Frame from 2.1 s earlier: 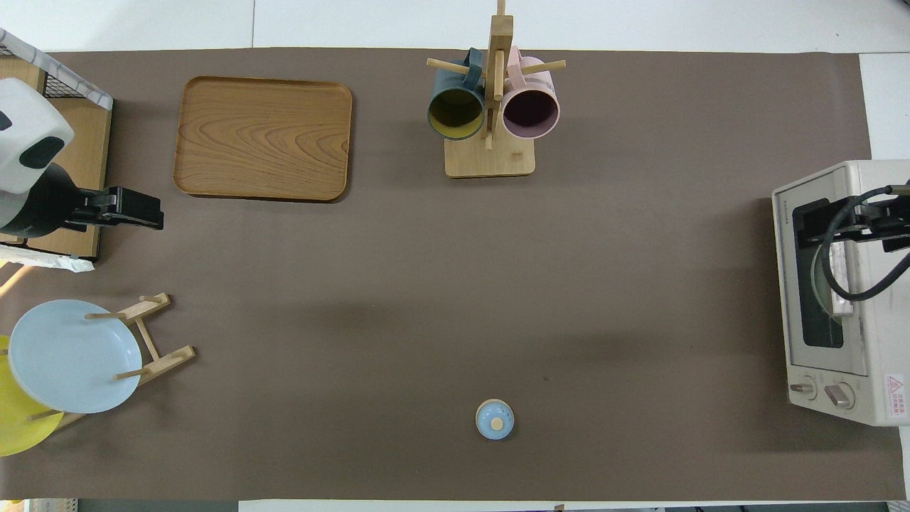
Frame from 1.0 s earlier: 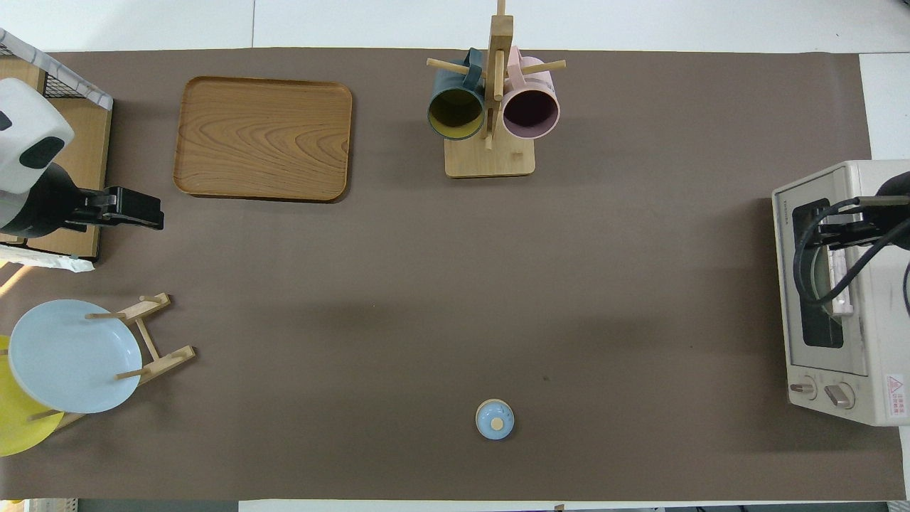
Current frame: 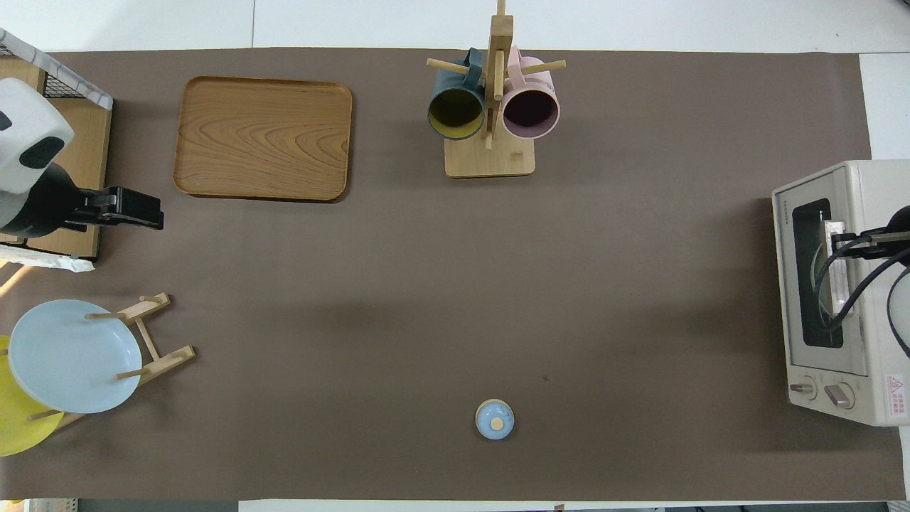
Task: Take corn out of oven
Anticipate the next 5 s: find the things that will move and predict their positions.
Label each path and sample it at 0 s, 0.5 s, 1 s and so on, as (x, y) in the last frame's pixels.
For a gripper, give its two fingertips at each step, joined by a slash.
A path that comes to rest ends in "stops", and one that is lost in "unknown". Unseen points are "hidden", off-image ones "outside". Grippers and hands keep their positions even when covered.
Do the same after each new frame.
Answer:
toaster oven door with glass window: (820, 269) (820, 269) (820, 269) (815, 270) (798, 273) (773, 275) (748, 277) (739, 279) stops
light green plate: (850, 273) (850, 273) (850, 273) (850, 273) (850, 273) hidden hidden hidden hidden hidden (820, 272)
robot's right gripper: (839, 250)/(838, 250) (835, 256)/(835, 256) (835, 262)/(835, 262) (829, 262)/(829, 262) (793, 263)/(793, 263) (742, 265)/(741, 265) (697, 263)/(696, 263) (680, 266)/(680, 266) (673, 266)/(672, 266) (670, 260)/(668, 260) (775, 270)/(736, 271)

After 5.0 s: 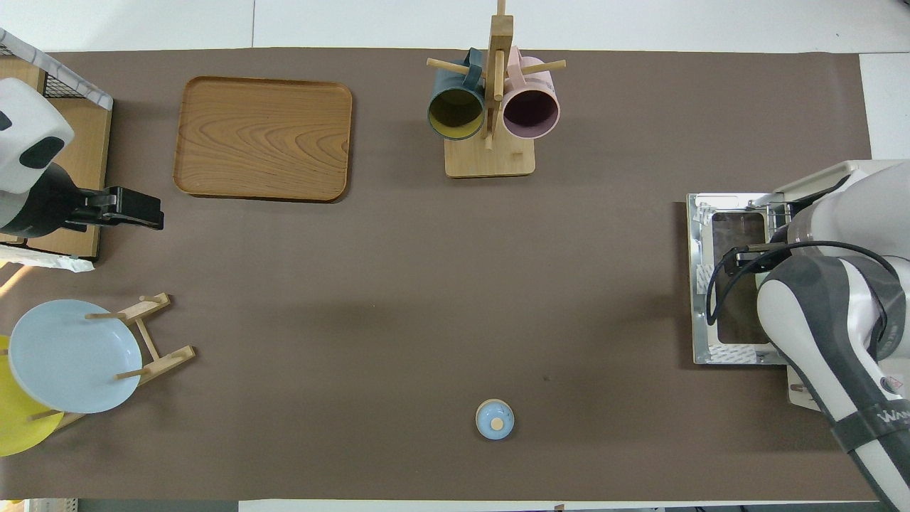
light green plate: (822, 272) (808, 272) (808, 273) (802, 280) hidden hidden (505, 292) (489, 292) (478, 292) stops
yellow corn cob: hidden (816, 269) (816, 269) hidden hidden (638, 277) (563, 289) (497, 296) (483, 296) (476, 296) (474, 296)
robot's left gripper: (154, 218)/(81, 221) (154, 218)/(81, 221) (154, 218)/(81, 221) (154, 218)/(81, 221) (154, 218)/(81, 221) (154, 218)/(81, 221) (154, 218)/(81, 221) (154, 218)/(81, 221) (154, 218)/(81, 221) (155, 218)/(82, 221) (207, 219)/(135, 214)
robot's right gripper: (771, 268)/(731, 269) (778, 284)/(749, 283) (763, 290)/(748, 290) (753, 290)/(751, 290) (699, 285)/(697, 285) (606, 280)/(605, 280) (484, 289)/(483, 289) (438, 291)/(437, 291) (428, 292)/(426, 292) (437, 278)/(418, 276) (558, 264)/(557, 264)

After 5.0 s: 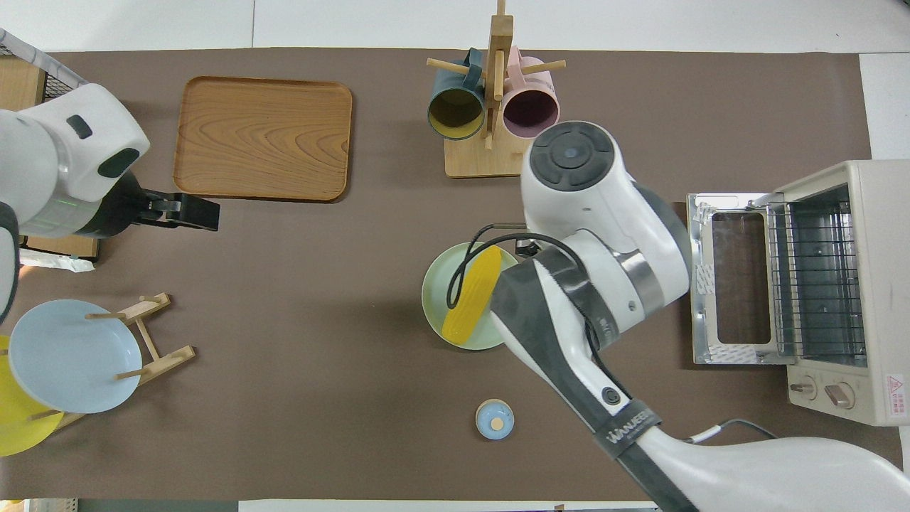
toaster oven door with glass window: (739, 279) (739, 279) (739, 279) (749, 278) (771, 276) (809, 271) (820, 269) stops
yellow corn cob: (473, 296) (474, 296) (476, 296) (477, 296) (478, 297) (479, 297) (478, 296) (445, 268) (347, 204) (271, 148) (264, 128)
robot's left gripper: (210, 219)/(139, 214) (342, 246)/(280, 230) (447, 265)/(395, 244) (486, 291)/(439, 272) (501, 306)/(454, 286) (503, 307)/(457, 287) (495, 306)/(465, 294) (475, 286)/(448, 276) (362, 201)/(332, 200) (280, 151)/(250, 153) (277, 128)/(250, 132)
robot's right gripper: (563, 264)/(562, 264) (643, 278)/(643, 278) (672, 287)/(672, 287) (685, 282)/(685, 282) (721, 276)/(720, 277) (822, 272)/(822, 273) (834, 272)/(833, 272) (838, 265)/(806, 268) (833, 260)/(792, 263) (828, 258)/(752, 265) (821, 258)/(744, 263)

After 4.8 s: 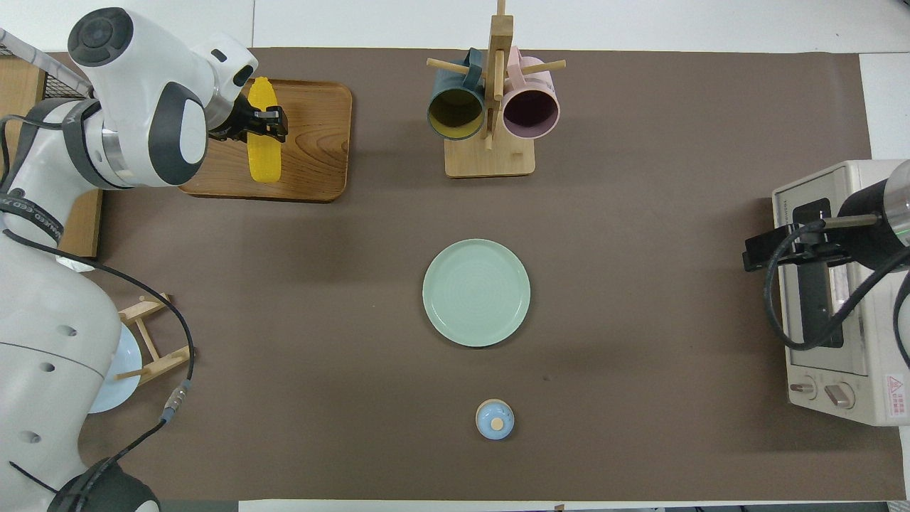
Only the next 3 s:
robot's left gripper: (279, 134)/(251, 137) (278, 130)/(252, 133) (280, 126)/(234, 131) (245, 110)/(191, 116) (148, 158)/(79, 167) (107, 238)/(35, 249) (121, 235)/(48, 242)
robot's right gripper: (826, 257)/(750, 262) (820, 258)/(743, 263) (816, 257)/(740, 262) (793, 259)/(718, 266) (795, 257)/(720, 264) (793, 257)/(718, 264) (807, 256)/(731, 261)

